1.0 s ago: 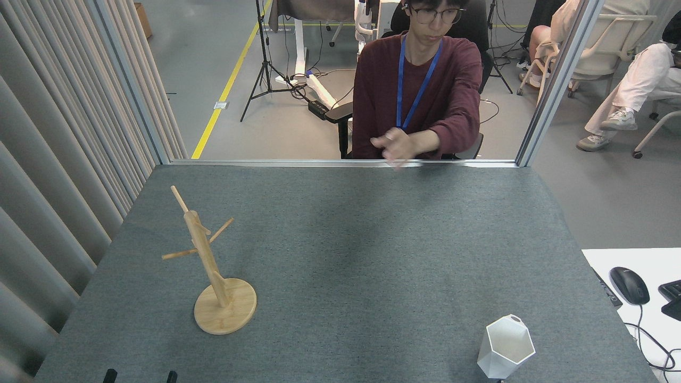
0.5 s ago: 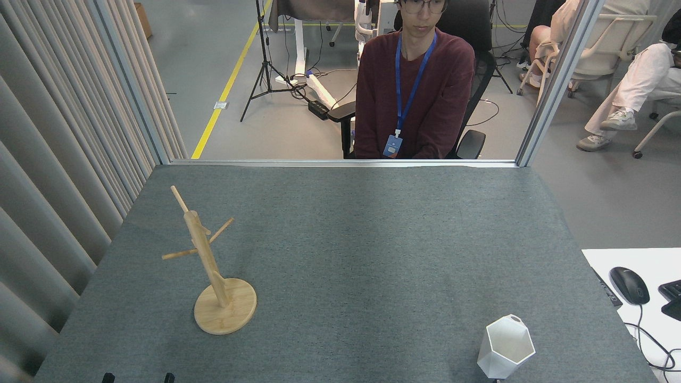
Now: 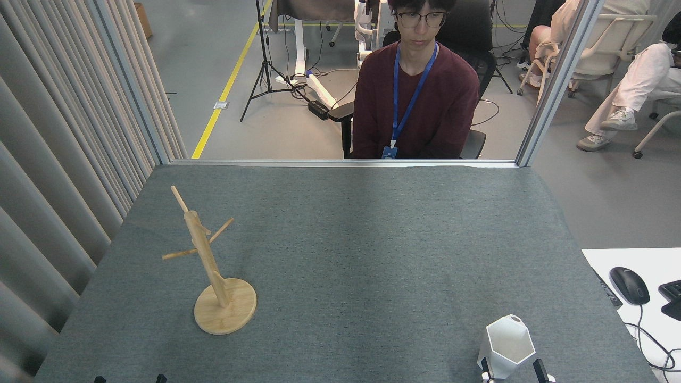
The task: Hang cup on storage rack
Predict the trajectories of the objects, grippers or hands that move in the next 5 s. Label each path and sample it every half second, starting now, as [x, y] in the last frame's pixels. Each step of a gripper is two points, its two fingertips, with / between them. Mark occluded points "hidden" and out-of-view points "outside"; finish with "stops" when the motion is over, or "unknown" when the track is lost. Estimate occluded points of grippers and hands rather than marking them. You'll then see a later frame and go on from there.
white hexagonal cup: [505, 347] [504, 340] [511, 345] [514, 337] [435, 276] [346, 287] [323, 300] [313, 304] [306, 311] [299, 314] [237, 319]
robot's left gripper: [103, 376]/[159, 373] [94, 378]/[151, 374] [87, 379]/[145, 374] [88, 376]/[146, 371] [225, 315]/[270, 335] [271, 310]/[311, 336] [292, 305]/[332, 334] [294, 304]/[334, 333] [312, 303]/[320, 309] [313, 305]/[320, 311] [253, 319]/[261, 323]
robot's right gripper: [533, 359]/[485, 359] [524, 344]/[478, 344] [531, 340]/[485, 341] [519, 327]/[497, 327] [435, 259]/[413, 263] [343, 279]/[320, 290] [328, 288]/[305, 299] [311, 295]/[286, 309] [312, 299]/[284, 315] [330, 280]/[276, 310] [435, 292]/[389, 299]

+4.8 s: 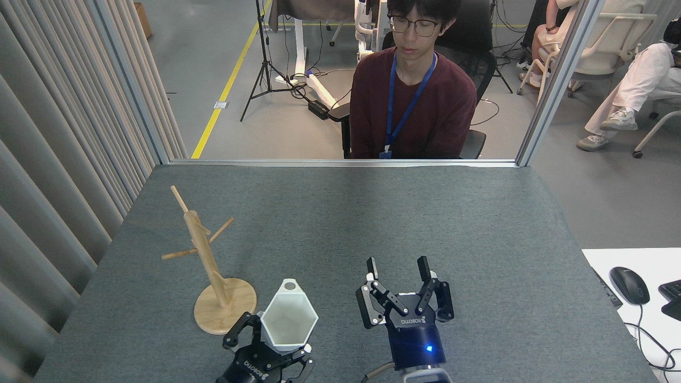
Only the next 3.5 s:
white hexagonal cup: [288, 317] [136, 323] [118, 294] [139, 278] [162, 276] [182, 275] [190, 281] [190, 281]
robot's left gripper: [296, 309]/[304, 314] [134, 324]/[143, 325] [109, 275]/[118, 277] [137, 267]/[145, 270] [172, 265]/[181, 270] [163, 262]/[206, 285] [144, 329]/[195, 344] [86, 367]/[138, 365]
robot's right gripper: [418, 255]/[371, 258] [441, 312]/[396, 321] [441, 311]/[395, 320] [441, 308]/[395, 317] [442, 307]/[395, 316] [442, 307]/[396, 315] [443, 306]/[397, 315] [497, 354]/[447, 358]

